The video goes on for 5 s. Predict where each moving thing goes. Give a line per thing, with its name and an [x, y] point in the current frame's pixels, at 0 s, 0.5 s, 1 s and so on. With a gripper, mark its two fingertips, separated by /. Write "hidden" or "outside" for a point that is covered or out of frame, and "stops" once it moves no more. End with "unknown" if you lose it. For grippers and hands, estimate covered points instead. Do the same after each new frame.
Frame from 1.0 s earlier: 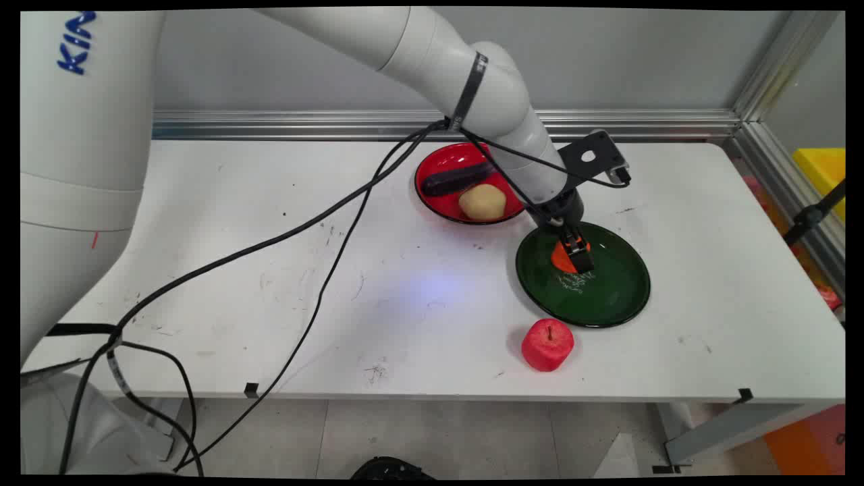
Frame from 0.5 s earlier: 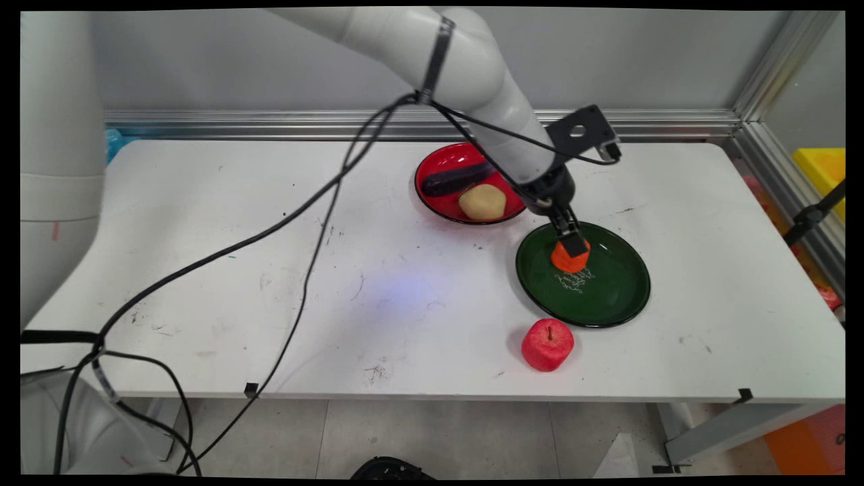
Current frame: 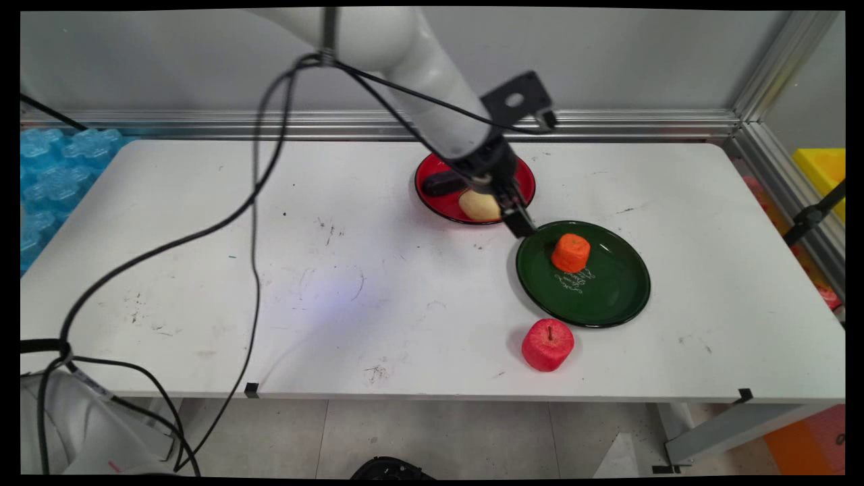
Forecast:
purple eggplant: [462, 177] [462, 177] [462, 177] [462, 177] [462, 177] [462, 177] [462, 177] [458, 173] [456, 164] [459, 158] [458, 186]
black robot gripper: [525, 235]/[520, 215] [460, 204]/[456, 186] [439, 166]/[436, 155] [453, 161]/[451, 151] [468, 156]/[465, 147] [476, 162]/[473, 154] [477, 175]/[473, 164] [470, 177]/[466, 167] [466, 167]/[462, 157] [468, 164]/[464, 153] [462, 195]/[459, 182]

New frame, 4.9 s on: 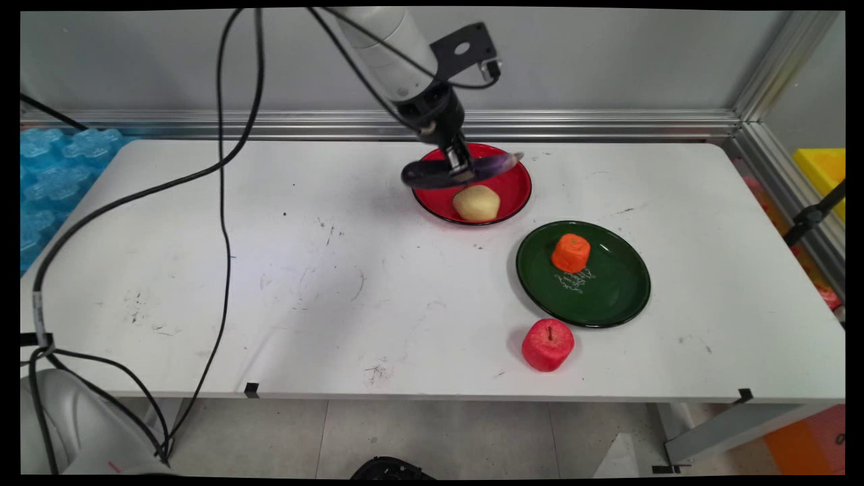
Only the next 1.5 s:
purple eggplant: [460, 171] [450, 227] [454, 266] [445, 282]
black robot gripper: [466, 180]/[462, 167] [453, 238]/[450, 223] [456, 277]/[454, 262] [445, 293]/[443, 277]

